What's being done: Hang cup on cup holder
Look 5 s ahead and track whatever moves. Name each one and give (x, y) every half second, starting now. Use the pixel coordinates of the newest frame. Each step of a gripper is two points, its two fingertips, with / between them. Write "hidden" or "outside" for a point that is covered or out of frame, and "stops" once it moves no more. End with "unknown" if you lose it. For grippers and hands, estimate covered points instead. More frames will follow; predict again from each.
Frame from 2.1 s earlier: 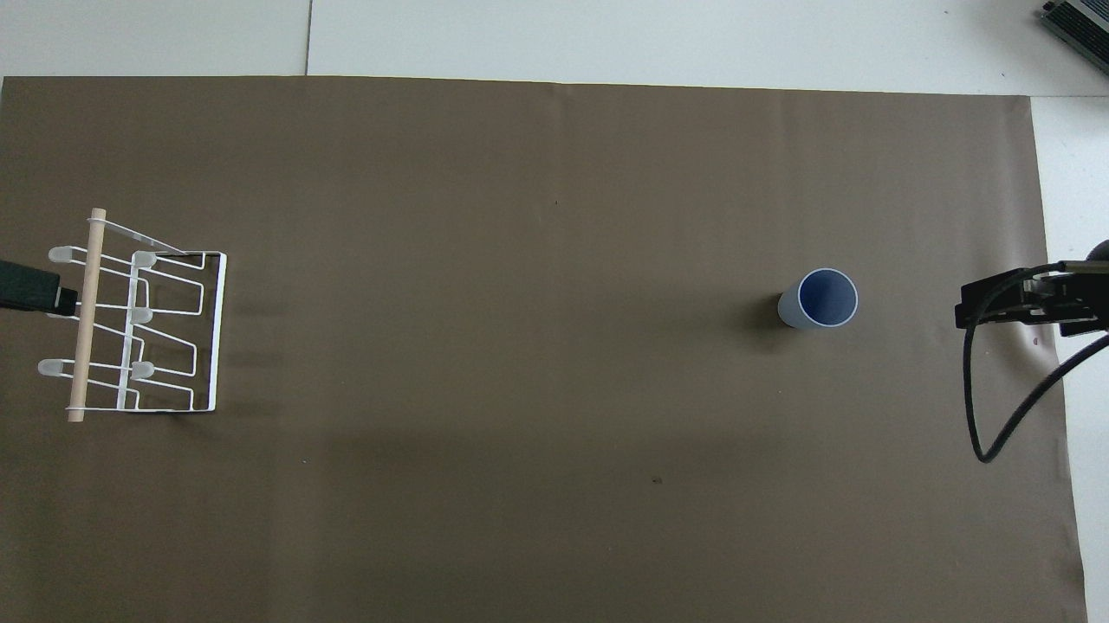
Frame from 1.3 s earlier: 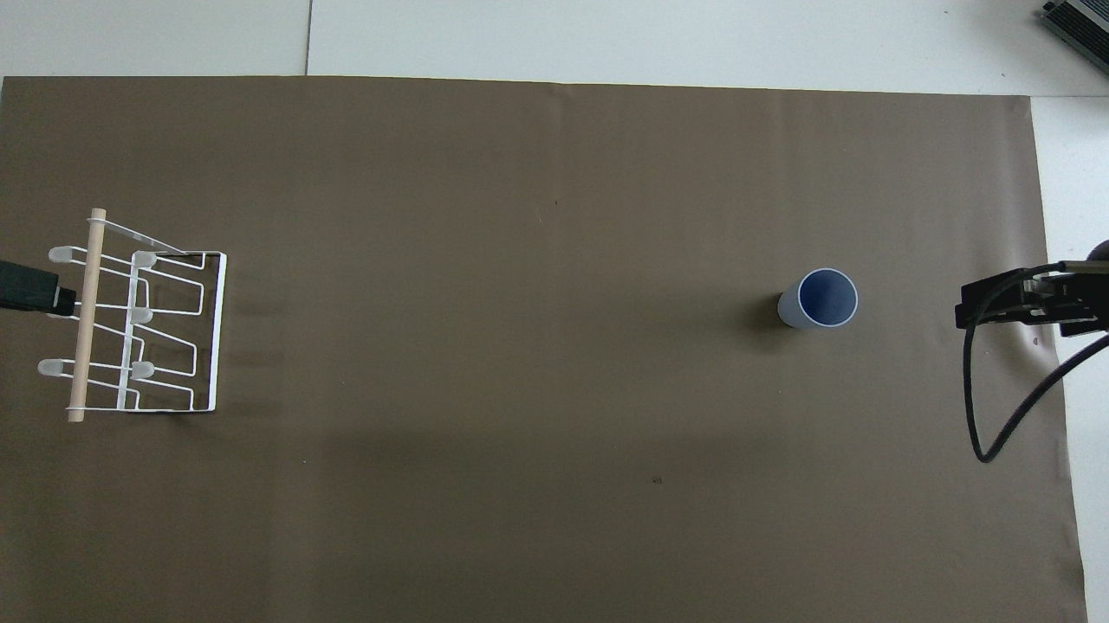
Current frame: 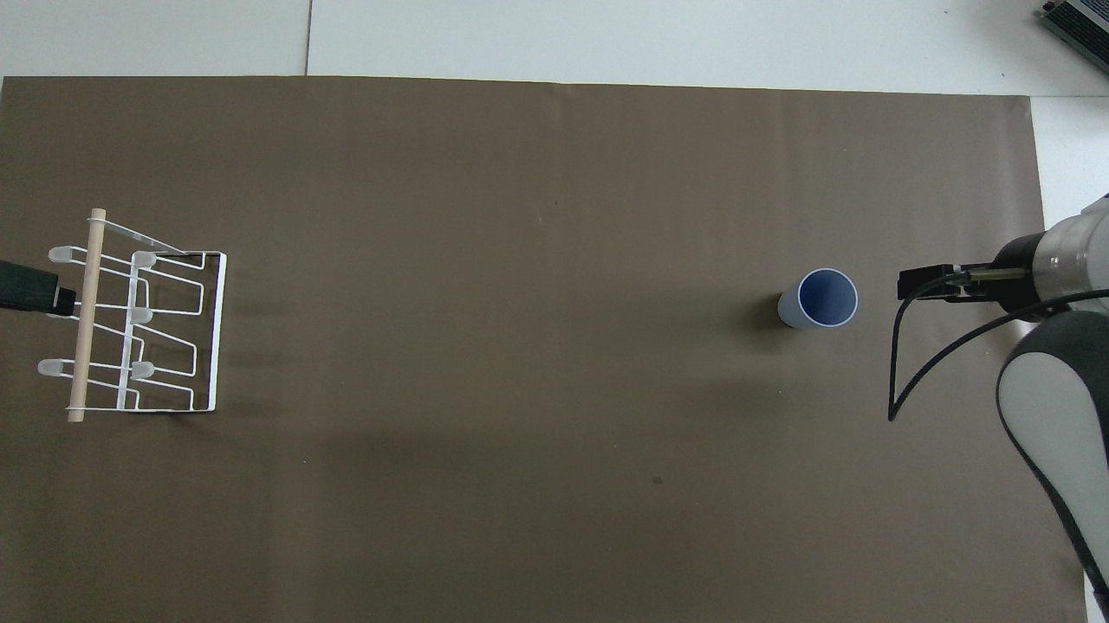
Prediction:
blue plastic cup: (818, 299) (818, 299) (818, 299) (819, 299) (820, 298) (792, 252) (715, 234) (617, 222) (525, 223) (496, 237) (454, 254)
robot's left gripper: (60, 301)/outside (60, 301)/outside (60, 301)/outside (60, 301)/outside (59, 301)/outside (56, 301)/outside (52, 302)/outside (72, 304)/outside (146, 309)/(65, 274) (230, 331)/(183, 247) (342, 365)/(313, 265)
robot's right gripper: (982, 290)/(901, 288) (909, 277)/(842, 284) (887, 289)/(824, 297) (860, 294)/(840, 297) (852, 283)/(848, 284) (831, 249)/(828, 249) (745, 236)/(743, 236) (655, 236)/(654, 235) (562, 249)/(562, 246) (511, 274)/(510, 271) (492, 280)/(492, 277)

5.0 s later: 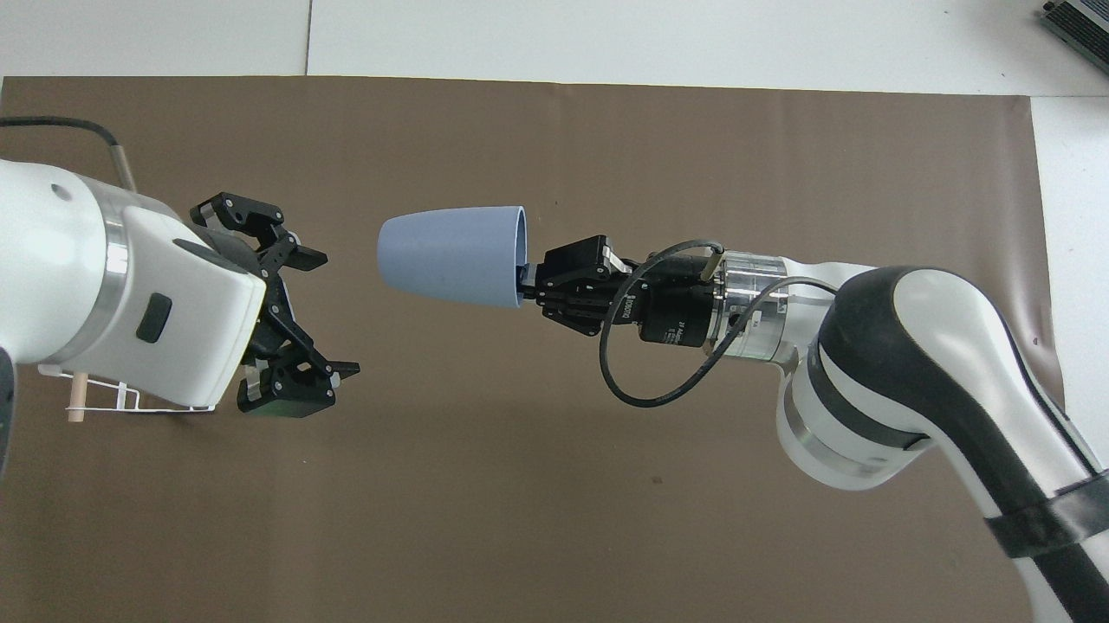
blue plastic cup: (454, 254) (454, 256) (459, 253) (456, 263) (456, 264) (459, 266) (464, 267) (474, 267) (469, 267) (405, 268) (323, 285)
robot's left gripper: (341, 365)/(312, 265) (404, 356)/(376, 255) (409, 331)/(375, 231) (418, 321)/(384, 223) (445, 318)/(408, 227) (466, 318)/(428, 226) (474, 315)/(440, 230) (483, 315)/(450, 240) (485, 315)/(452, 243) (405, 308)/(371, 240) (306, 329)/(273, 262)
robot's right gripper: (492, 280)/(492, 277) (494, 279)/(494, 276) (495, 278)/(495, 276) (493, 285)/(492, 283) (493, 285)/(492, 283) (495, 288)/(494, 286) (503, 287)/(503, 285) (505, 291)/(502, 278) (540, 294)/(537, 249) (652, 274)/(636, 241) (751, 286)/(704, 276)

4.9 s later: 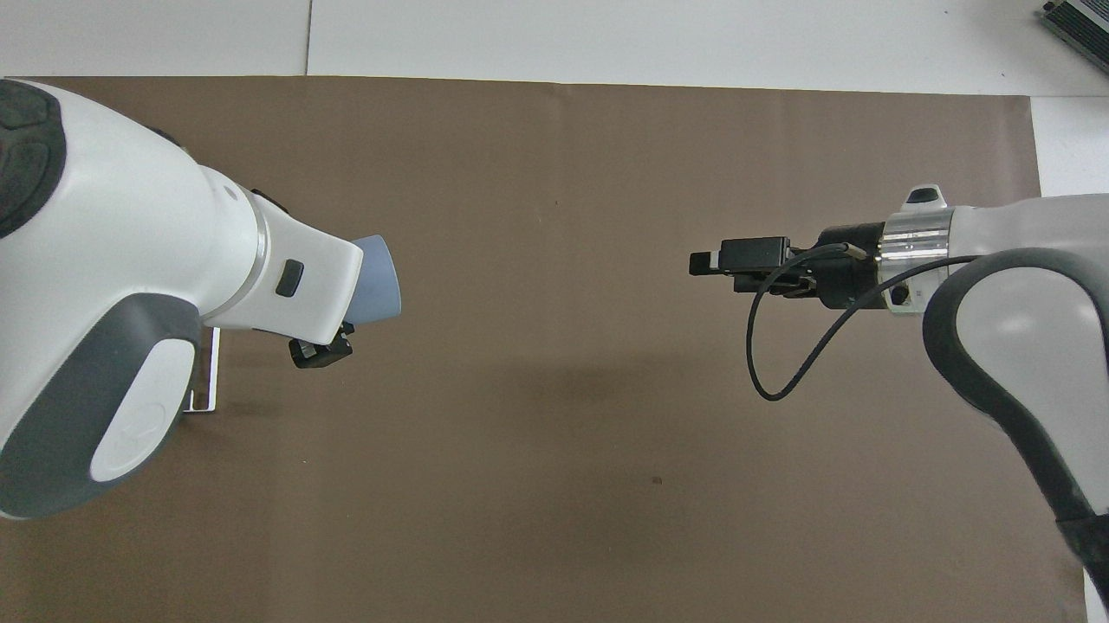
blue plastic cup: (345, 282) (270, 293) hidden hidden (142, 244) (135, 243) (131, 252) (122, 248) (104, 234) (94, 228) (103, 236)
robot's left gripper: (341, 325)/(309, 258) (233, 347)/(200, 277) (156, 349)/(128, 277) (150, 304)/(149, 234) (132, 267)/(143, 202) (118, 279)/(137, 217) (114, 286)/(134, 225) (104, 275)/(126, 215) (79, 259)/(98, 198) (74, 258)/(95, 198) (78, 269)/(102, 198)
robot's right gripper: (729, 281)/(690, 263) (823, 290)/(760, 298) (926, 273)/(846, 280) (1055, 285)/(959, 284) (1057, 301)/(961, 298) stops

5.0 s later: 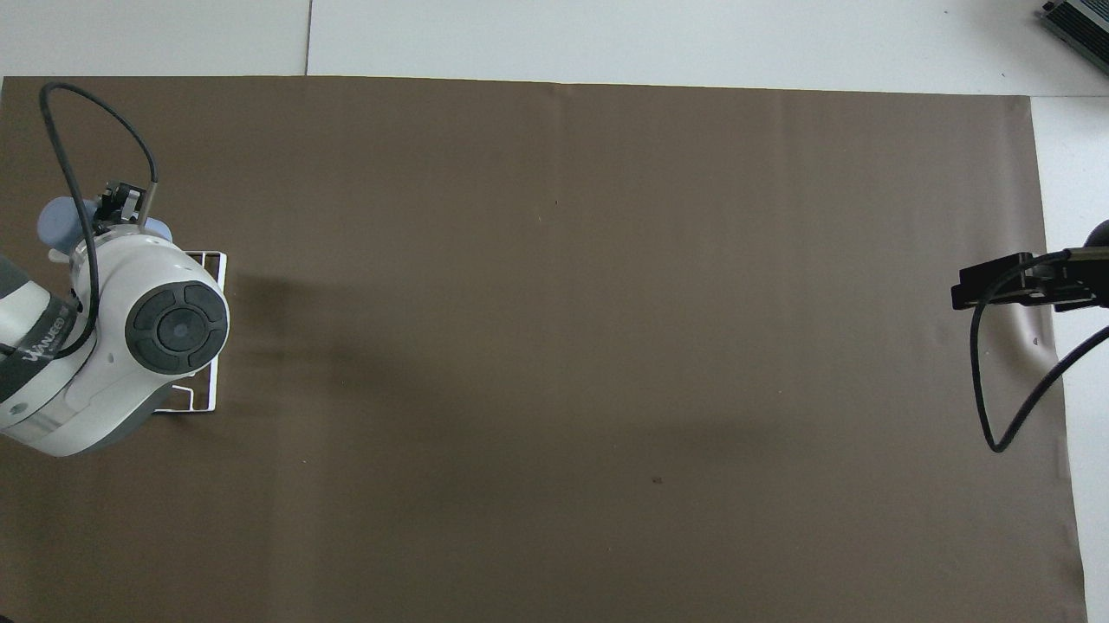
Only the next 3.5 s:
blue plastic cup: (102, 235) (177, 272) stops
robot's left gripper: (78, 269)/(102, 198) (78, 270)/(101, 198) (79, 301)/(66, 219) (87, 345)/(34, 265) (120, 359)/(29, 324) (101, 318)/outside (91, 300)/outside (95, 307)/outside
robot's right gripper: (1056, 301)/(960, 298) (1055, 302)/(960, 299) (1057, 303)/(961, 300) (1087, 304)/(987, 302) (1086, 306)/(986, 304) (1081, 312)/(982, 310) stops

